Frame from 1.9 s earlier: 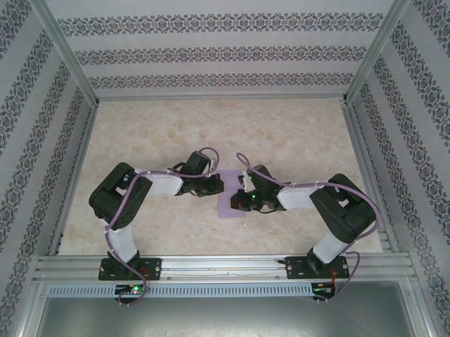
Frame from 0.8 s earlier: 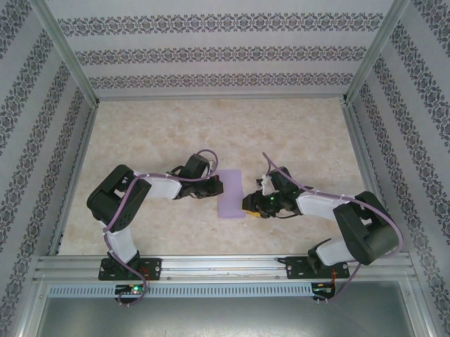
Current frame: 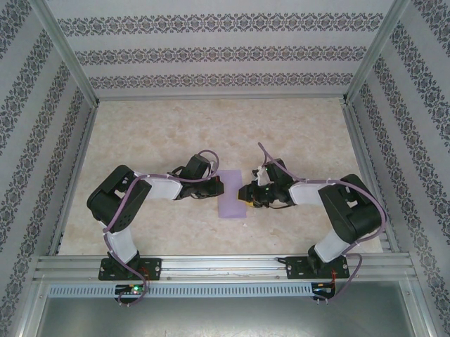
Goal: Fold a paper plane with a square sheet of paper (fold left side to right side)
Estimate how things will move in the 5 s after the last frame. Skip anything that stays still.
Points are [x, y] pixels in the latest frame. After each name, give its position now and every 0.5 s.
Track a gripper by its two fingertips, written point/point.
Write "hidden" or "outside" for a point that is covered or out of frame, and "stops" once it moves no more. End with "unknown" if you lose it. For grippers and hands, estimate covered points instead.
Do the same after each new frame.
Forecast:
robot's left gripper: [223, 191]/[223, 191] [223, 191]/[223, 191] [219, 184]/[223, 185] [237, 214]/[245, 222] [238, 209]/[248, 219] [240, 212]/[240, 213] [237, 211]/[237, 211] [235, 208]/[235, 208] [236, 208]/[236, 208] [231, 206]/[231, 206] [228, 206]/[228, 206]
robot's right gripper: [237, 198]/[241, 201] [240, 191]/[241, 192] [240, 191]/[240, 191] [240, 191]/[240, 191] [240, 191]/[240, 191] [240, 192]/[240, 192] [251, 178]/[255, 180] [246, 209]/[246, 209] [243, 217]/[243, 217] stops

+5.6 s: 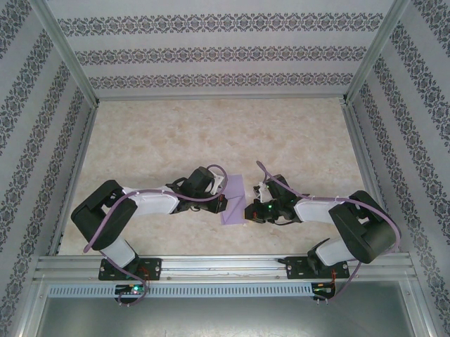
robot's right gripper: [243, 218]/[243, 218] [243, 218]/[243, 218] [243, 218]/[243, 218] [243, 218]/[243, 218] [243, 218]/[243, 218] [243, 218]/[243, 218] [243, 218]/[243, 218] [243, 218]/[243, 218] [242, 216]/[242, 216] [232, 205]/[232, 205] [229, 206]/[229, 206]

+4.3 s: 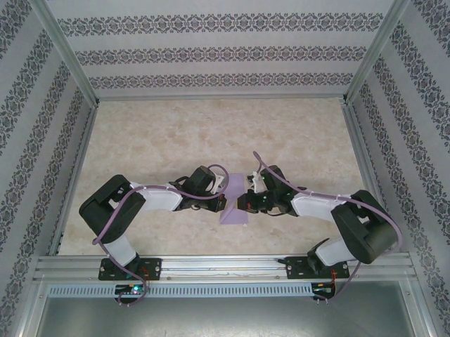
robot's left gripper: [225, 204]/[225, 204] [225, 204]/[225, 204] [225, 204]/[225, 204] [225, 204]/[225, 204] [222, 198]/[225, 199] [223, 200]/[224, 200] [230, 216]/[230, 216] stops

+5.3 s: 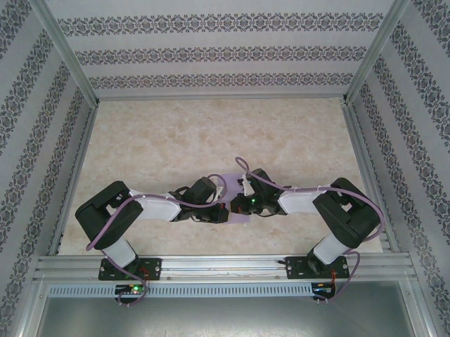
robot's left gripper: [228, 218]/[228, 218] [228, 218]/[228, 218] [228, 217]/[228, 217] [228, 216]/[228, 216] [229, 216]/[229, 216] [233, 211]/[233, 211] [235, 211]/[235, 211] [231, 215]/[231, 215] [225, 220]/[225, 220] [221, 220]/[221, 220] [216, 201]/[222, 201]
robot's right gripper: [231, 209]/[231, 209] [232, 207]/[232, 207] [243, 195]/[243, 195] [250, 186]/[250, 186] [236, 196]/[236, 196] [237, 198]/[237, 198] [238, 198]/[238, 198] [238, 198]/[238, 198] [238, 198]/[238, 198] [239, 198]/[239, 198] [249, 176]/[262, 179]

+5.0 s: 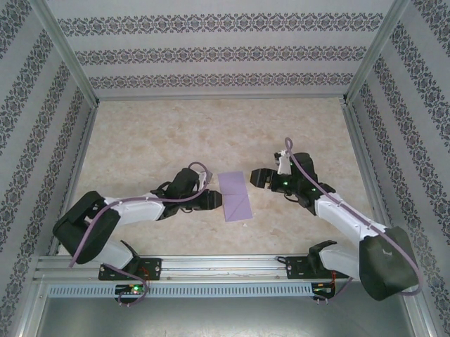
purple folded paper: [235, 197] [237, 196] [238, 195] [238, 195] [237, 194] [237, 193] [237, 189] [238, 147] [232, 140] [227, 146] [225, 155]
robot's left gripper: [217, 201]/[223, 200] [227, 200]/[228, 199] [223, 197]/[227, 197] [227, 197]/[227, 197] [224, 195]/[224, 195] [222, 195]/[224, 195] [208, 179]/[216, 180] [194, 165]/[207, 172] [217, 162]/[224, 167] [220, 161]/[222, 162] [219, 166]/[219, 166]
robot's right gripper: [250, 176]/[263, 179] [255, 186]/[266, 189] [253, 190]/[264, 193] [250, 193]/[260, 196] [238, 192]/[246, 196] [234, 190]/[240, 192] [237, 184]/[237, 184] [243, 148]/[243, 148] [235, 144]/[235, 144] [234, 145]/[234, 145] [244, 153]/[247, 151]

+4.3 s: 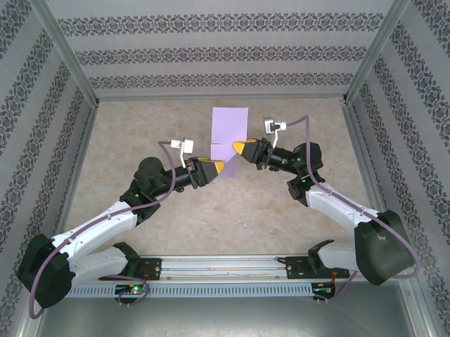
purple folded paper: [228, 142] [226, 151] [224, 160] [219, 171] [210, 189] [217, 194] [221, 197] stops
robot's left gripper: [219, 161]/[223, 164] [220, 161]/[220, 161] [213, 167]/[213, 167] [212, 181]/[212, 181] [206, 199]/[206, 199] [218, 210]/[222, 211] [224, 197]/[235, 197] [195, 183]/[207, 181] [188, 186]/[200, 184] [199, 197]/[207, 195] [206, 205]/[212, 203]
robot's right gripper: [234, 144]/[234, 144] [236, 150]/[237, 148] [261, 163]/[274, 162] [281, 176]/[303, 182] [284, 176]/[305, 185] [277, 177]/[295, 186] [266, 181]/[280, 189] [239, 188]/[242, 190] [233, 199]/[233, 199] stops

